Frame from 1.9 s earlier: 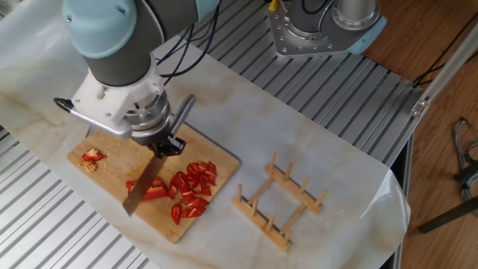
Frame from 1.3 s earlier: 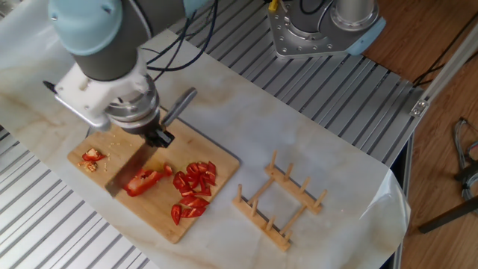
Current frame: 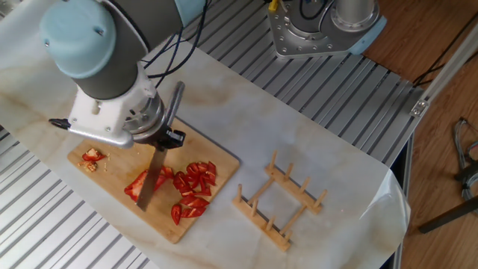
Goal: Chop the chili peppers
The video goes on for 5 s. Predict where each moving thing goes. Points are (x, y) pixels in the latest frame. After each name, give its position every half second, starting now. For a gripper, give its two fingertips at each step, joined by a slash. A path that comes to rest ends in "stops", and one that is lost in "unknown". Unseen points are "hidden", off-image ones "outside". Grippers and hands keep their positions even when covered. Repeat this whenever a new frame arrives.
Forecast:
steel knife: (161, 147) (153, 147) (148, 139) (147, 134) (151, 141) (147, 143) (143, 144) (142, 150) (140, 155) (137, 161) (136, 165)
large red chili pepper piece: (144, 185) (137, 181) (128, 172) (123, 168) stops
small red chili slice: (167, 173) (162, 173) (154, 167) (149, 167) (149, 167) (149, 167) (149, 167) (149, 167) (149, 168) (147, 171) (144, 173)
gripper: (163, 146)/(163, 146) (155, 146)/(155, 145) (150, 135)/(149, 135) (150, 133)/(150, 132) (153, 139)/(152, 139) (148, 137)/(147, 137) (144, 142)/(144, 142) (143, 149)/(143, 149) (141, 155)/(141, 155) (139, 159)/(138, 159) (139, 164)/(139, 164)

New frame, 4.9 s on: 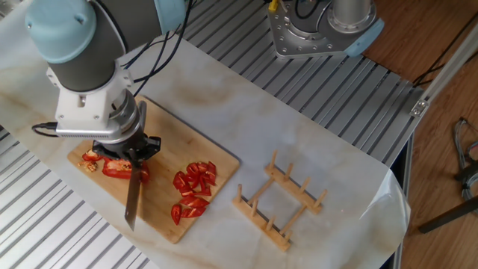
steel knife: (136, 164) (137, 166) (140, 167) (145, 163) (149, 158) (150, 156) (143, 152) (147, 154) (152, 157) stops
small red chili slice: (144, 173) (146, 173) (149, 174) (153, 169) (158, 164) (158, 164) (157, 164) (160, 164) (165, 165) stops
gripper: (139, 163)/(138, 163) (140, 164)/(139, 164) (143, 166)/(142, 166) (145, 164)/(145, 164) (150, 157)/(149, 157) (156, 155)/(155, 155) (146, 150)/(145, 150) (145, 151)/(145, 151) (153, 157)/(153, 157) stops

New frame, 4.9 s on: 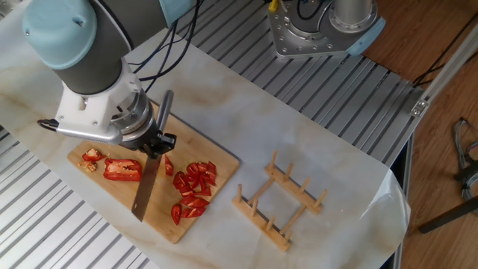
steel knife: (153, 157) (152, 158) (158, 161) (157, 161) (157, 162) (150, 158) (137, 152) (123, 147) (118, 144) (118, 141) (121, 138)
small red chili slice: (168, 165) (168, 165) (169, 167) (173, 168) (176, 169) stops
gripper: (157, 154)/(156, 154) (154, 154)/(153, 154) (159, 158)/(159, 157) (166, 163)/(165, 162) (166, 164)/(165, 163) (154, 155)/(153, 155) (141, 149)/(140, 148) (130, 144)/(130, 144) (115, 139)/(114, 138) (116, 137)/(115, 137) (125, 135)/(124, 135)

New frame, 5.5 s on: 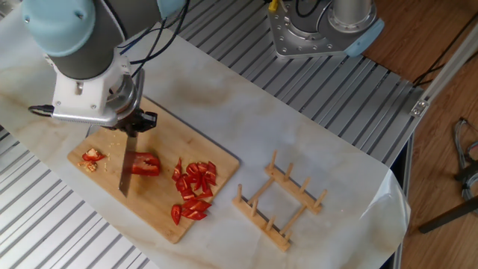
steel knife: (132, 134) (138, 140) (140, 146) (140, 152) (140, 156) (141, 154) (140, 147) (141, 146) (140, 147) (142, 149) (144, 149)
gripper: (135, 133)/(134, 133) (140, 136)/(139, 136) (144, 151)/(143, 151) (139, 154)/(139, 154) (143, 154)/(142, 154) (144, 152)/(143, 152) (143, 146)/(143, 146) (143, 144)/(143, 144) (142, 146)/(142, 146) (144, 147)/(144, 147) (147, 149)/(146, 149)

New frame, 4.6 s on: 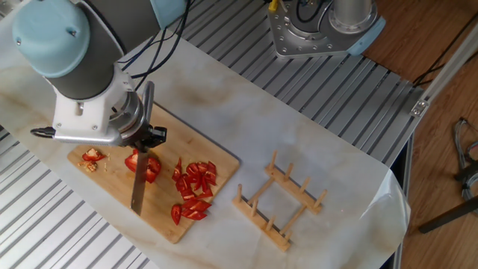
gripper: (145, 148)/(145, 148) (146, 148)/(146, 148) (145, 138)/(145, 138) (146, 140)/(145, 140) (150, 144)/(150, 144) (146, 151)/(145, 151) (142, 158)/(141, 158) (144, 154)/(143, 154) (145, 156)/(145, 156) stops

